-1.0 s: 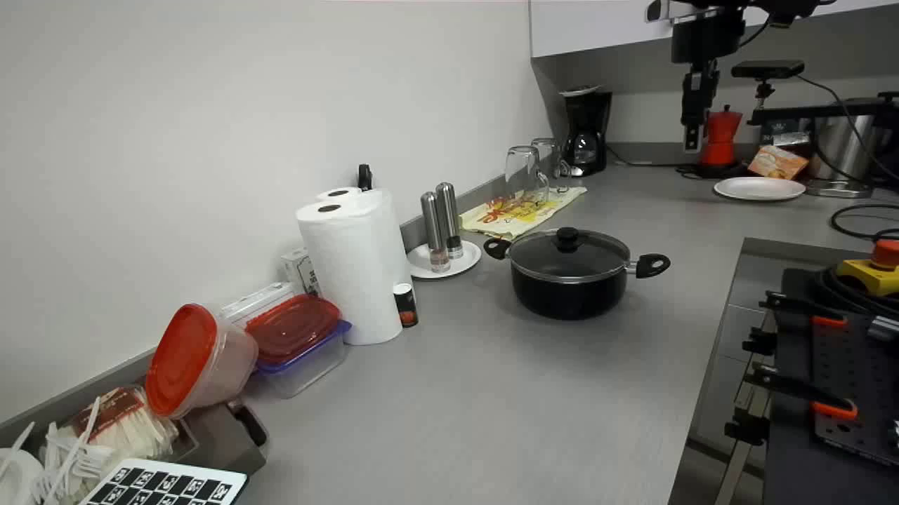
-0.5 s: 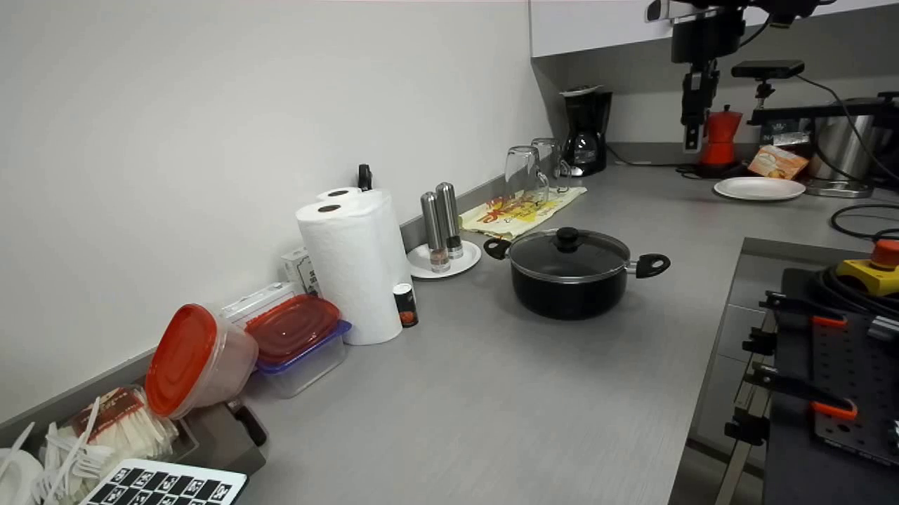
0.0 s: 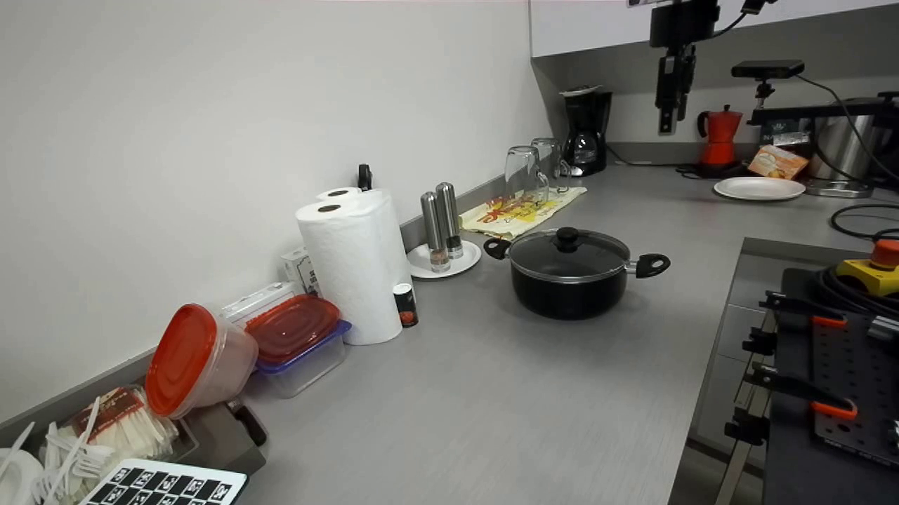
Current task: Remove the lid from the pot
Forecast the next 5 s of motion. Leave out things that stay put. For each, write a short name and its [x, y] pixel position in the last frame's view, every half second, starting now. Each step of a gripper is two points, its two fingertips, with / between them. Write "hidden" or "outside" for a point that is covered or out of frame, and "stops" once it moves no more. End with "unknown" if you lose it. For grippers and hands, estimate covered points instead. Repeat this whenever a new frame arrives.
gripper: [676, 120]/[665, 136] [618, 131]/[604, 145] [593, 184]/[579, 201] [589, 186]/[574, 203] [590, 194]/[576, 211] [588, 194]/[573, 211] [566, 182]/[547, 199] [572, 206]/[551, 224] [577, 222]/[557, 241] [578, 227]/[559, 245] [574, 234]/[563, 245]

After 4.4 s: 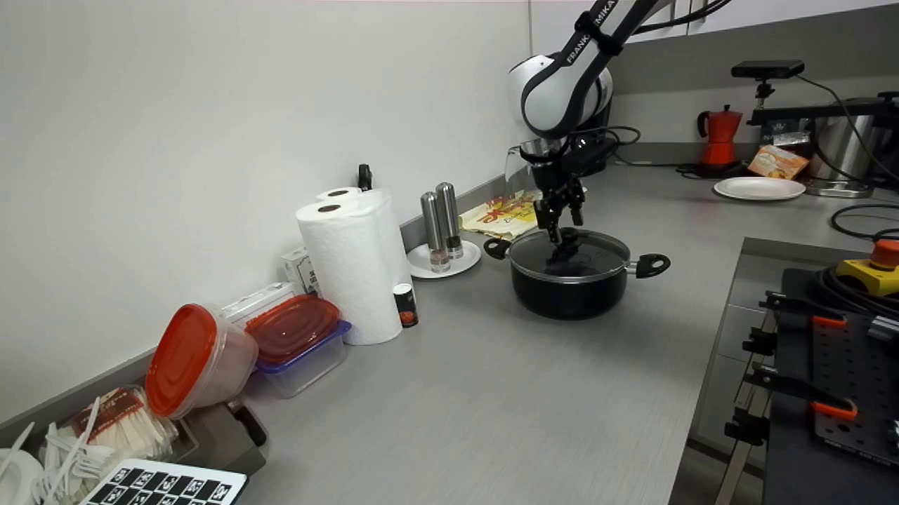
glass lid with black knob: [569, 254] [567, 247] [564, 241] [534, 222] [486, 195] [447, 188] [448, 266] [449, 344] [449, 366] [449, 375] [450, 383]
gripper: [578, 226]/[559, 244] [574, 234]/[563, 245] [573, 233]/[562, 243] [552, 174]/[541, 182] [515, 129]/[506, 140] [437, 154]/[430, 169] [426, 255]/[421, 274] [444, 319]/[443, 341] [440, 340]/[439, 363] [439, 346]/[438, 370] [445, 351]/[444, 375]

